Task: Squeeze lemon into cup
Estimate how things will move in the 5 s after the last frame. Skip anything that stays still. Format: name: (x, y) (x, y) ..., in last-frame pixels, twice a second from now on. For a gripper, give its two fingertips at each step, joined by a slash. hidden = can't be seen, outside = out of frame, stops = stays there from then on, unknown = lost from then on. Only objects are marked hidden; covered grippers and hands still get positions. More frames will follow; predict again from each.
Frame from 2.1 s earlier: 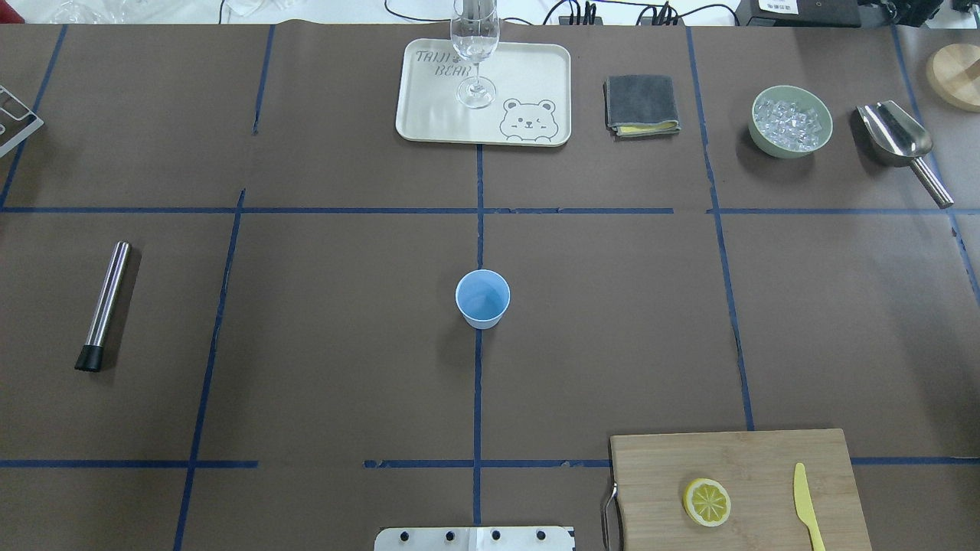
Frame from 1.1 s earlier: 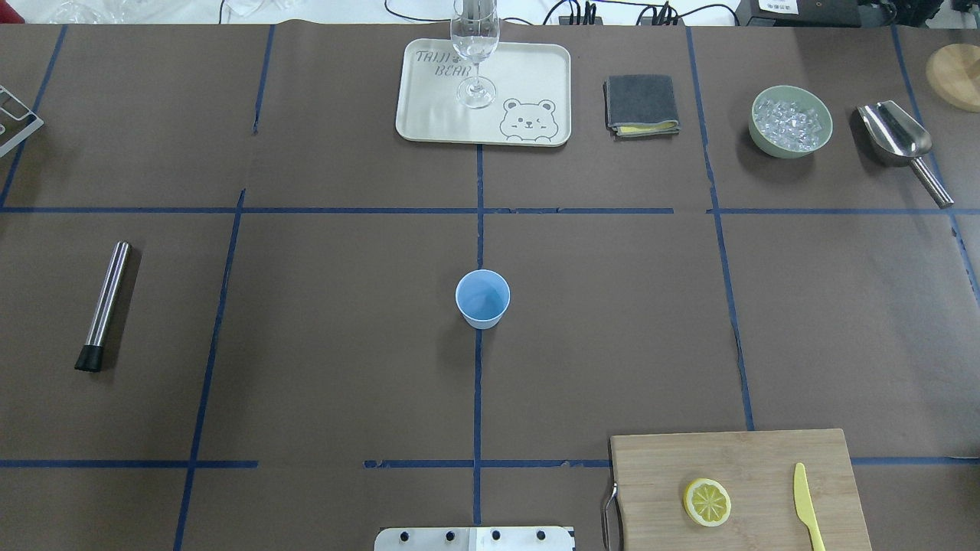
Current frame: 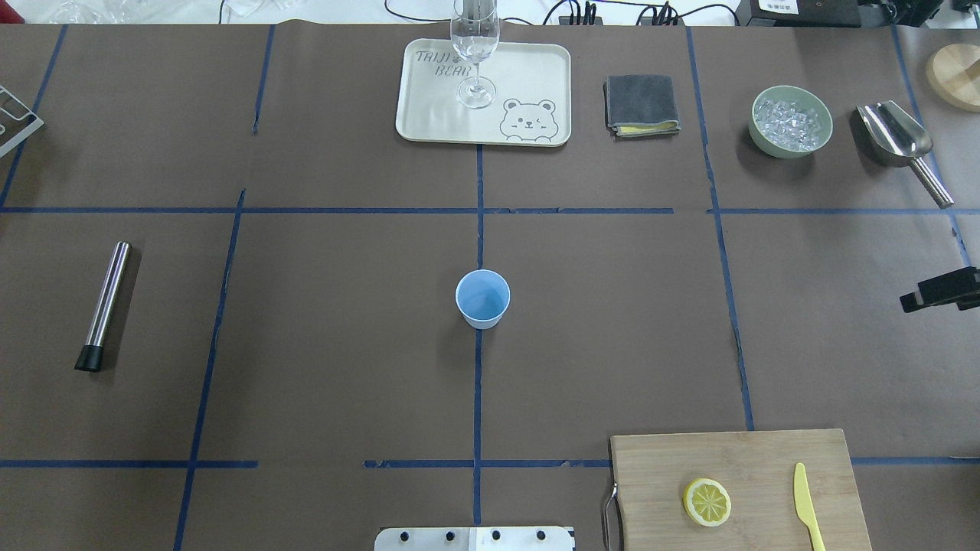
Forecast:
robot's right gripper: (909, 305)/(960, 303) (766, 384)/(824, 382) (675, 438)/(737, 437) (660, 465)/(724, 463) (672, 475)/(735, 473) (674, 494)/(738, 493) (676, 497)/(740, 495) (677, 496)/(735, 494) (683, 494)/(724, 493) (691, 492)/(719, 492) (692, 479)/(713, 479)

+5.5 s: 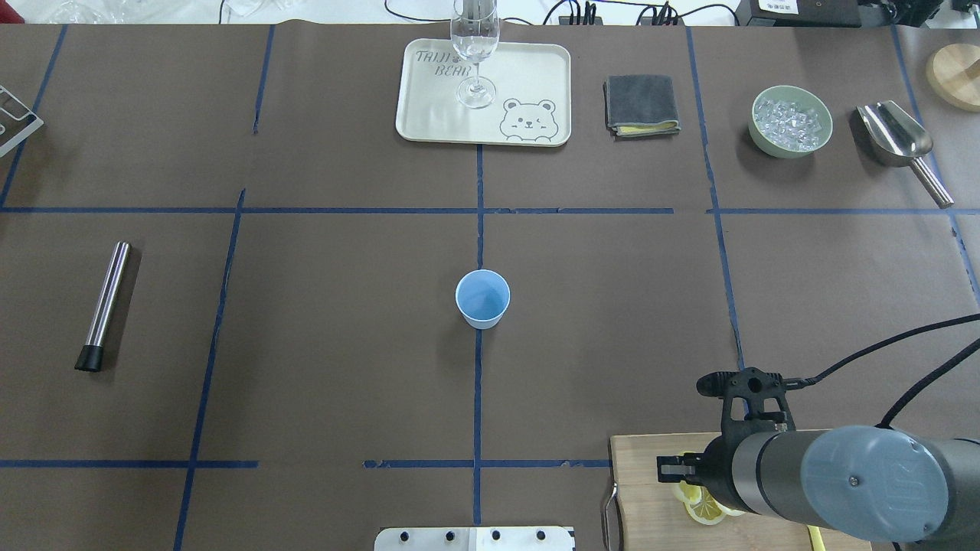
lemon slice: (691, 485) (549, 374) (495, 308) (483, 291) (484, 291) (483, 292) (482, 298) stops
robot's left gripper: outside outside outside outside outside outside outside outside outside outside (12, 229)/(59, 238)
robot's right gripper: (633, 438)/(655, 439) (538, 355)/(560, 360) (483, 282)/(505, 289) (470, 267)/(492, 275) (475, 271)/(499, 280) (472, 275)/(502, 286) (465, 277)/(506, 292) (462, 279)/(509, 295) (511, 258)/(569, 278) (614, 234)/(674, 248) (715, 229)/(777, 238)

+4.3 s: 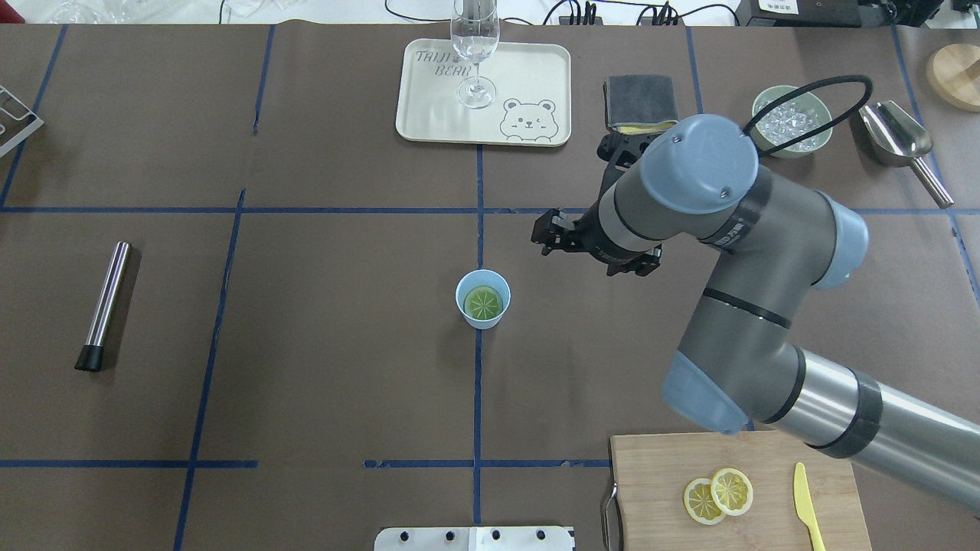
steel muddler with black tip: (103, 306) (103, 306) (103, 306) (103, 306) (102, 306) (102, 306) (103, 305) (167, 274) (231, 243) (324, 234) (427, 232)
robot's left gripper: outside outside (53, 241)/(100, 246) (80, 255)/(128, 259) (91, 261)/(136, 265) (100, 272)/(140, 276) (115, 276)/(134, 278) (140, 253)/(156, 257) (233, 205)/(248, 211) (368, 198)/(383, 211) (462, 167)/(478, 182)
robot's right gripper: (561, 247)/(620, 264) (671, 230)/(731, 240) (745, 231)/(807, 240) (758, 235)/(821, 244) stops

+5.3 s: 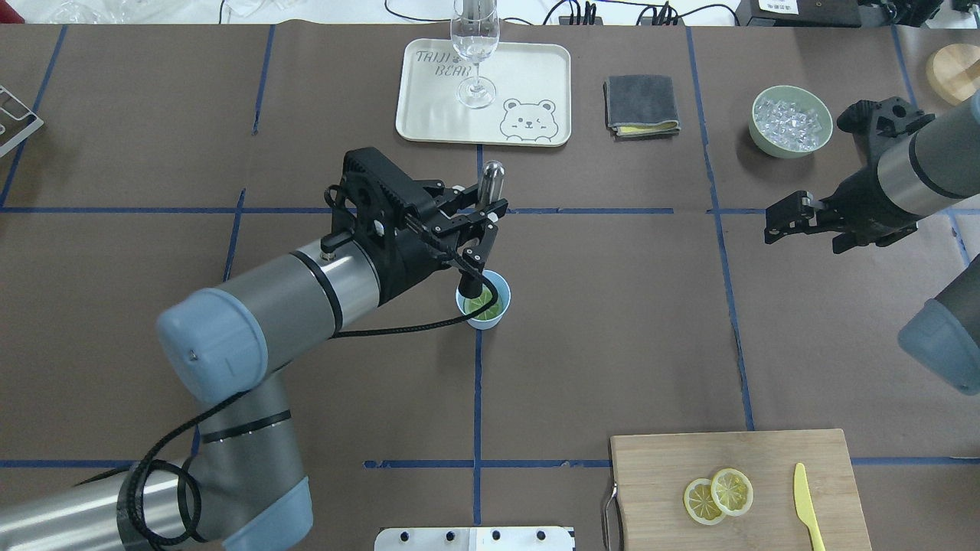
steel muddler with black tip: (481, 231) (487, 242) (493, 253) (495, 253) (492, 262) (492, 262) (502, 255) (503, 228) (460, 184) (345, 178) (244, 216)
robot's left gripper: (488, 187)/(505, 201) (496, 215)/(514, 228) (500, 215)/(517, 227) (502, 221)/(519, 232) (497, 229)/(514, 241) (497, 231)/(513, 243) (511, 222)/(527, 235) (521, 194)/(538, 210) (481, 138)/(498, 154) (364, 123)/(379, 135) (231, 180)/(249, 184)
robot's right gripper: (768, 238)/(831, 247) (769, 239)/(832, 248) (769, 240)/(832, 249) (769, 239)/(832, 248) (768, 240)/(831, 249) (767, 239)/(830, 248) (767, 239)/(830, 248) (768, 239)/(832, 248) (772, 241)/(837, 251) (782, 248)/(847, 259) (784, 249)/(849, 260)

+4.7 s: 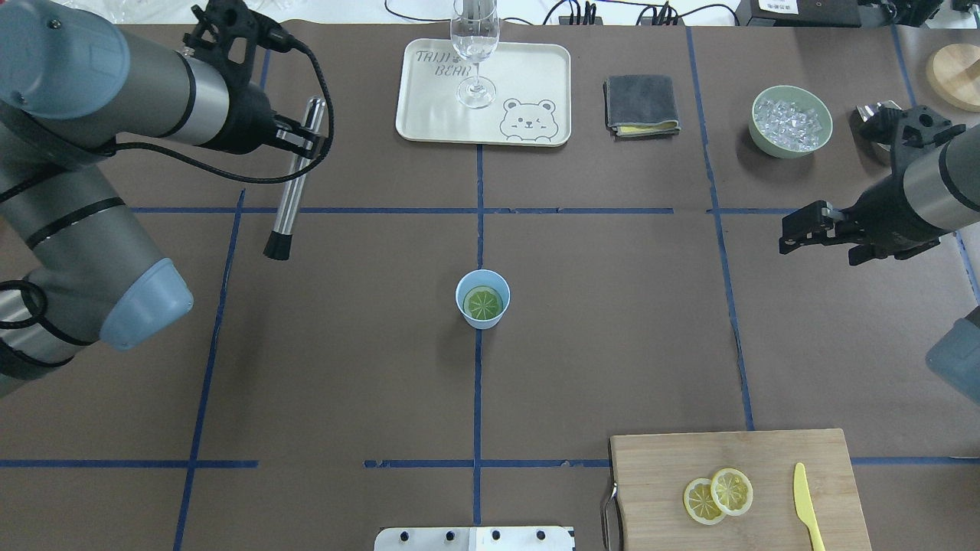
steel muddler with black tip: (296, 181) (212, 238) (129, 294) (121, 299) (118, 303) (119, 307) (121, 311) stops
robot's left gripper: (315, 137)/(331, 145) (184, 213)/(203, 216) (129, 260)/(148, 259) (126, 267)/(144, 268) (124, 272)/(142, 273) (123, 274)/(141, 276) (127, 279)/(145, 280) (132, 284)/(149, 286) (120, 283)/(158, 286) (113, 265)/(172, 271) (20, 197)/(81, 206)
robot's right gripper: (783, 248)/(848, 259) (785, 250)/(850, 260) (786, 251)/(851, 261) (786, 251)/(851, 261) (786, 251)/(851, 262) (785, 251)/(850, 262) (785, 251)/(850, 262) (785, 251)/(850, 262) (785, 251)/(850, 262) (792, 249)/(857, 259) (865, 234)/(930, 239)

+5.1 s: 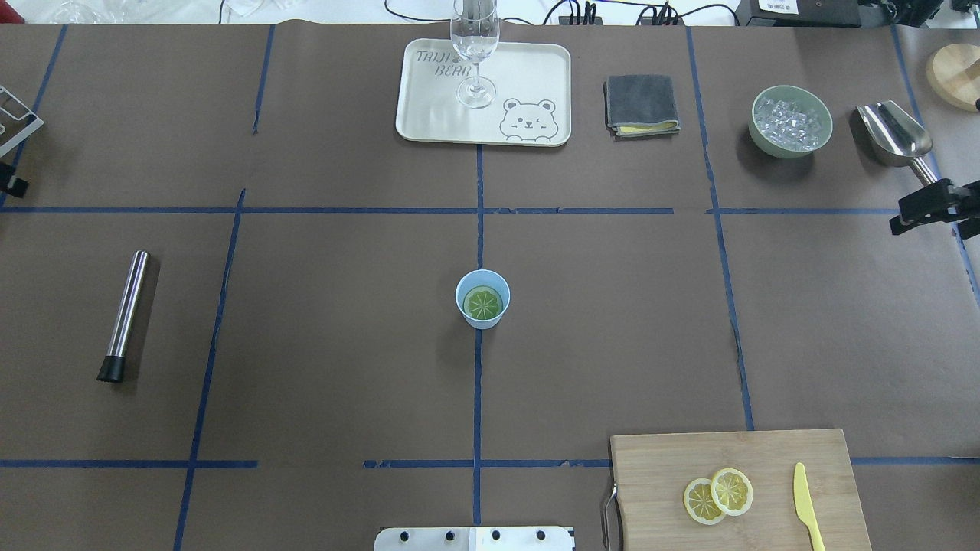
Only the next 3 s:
robot's left gripper: outside/(36, 195) outside outside outside outside outside outside
robot's right gripper: (892, 230)/(956, 234) outside outside outside stops

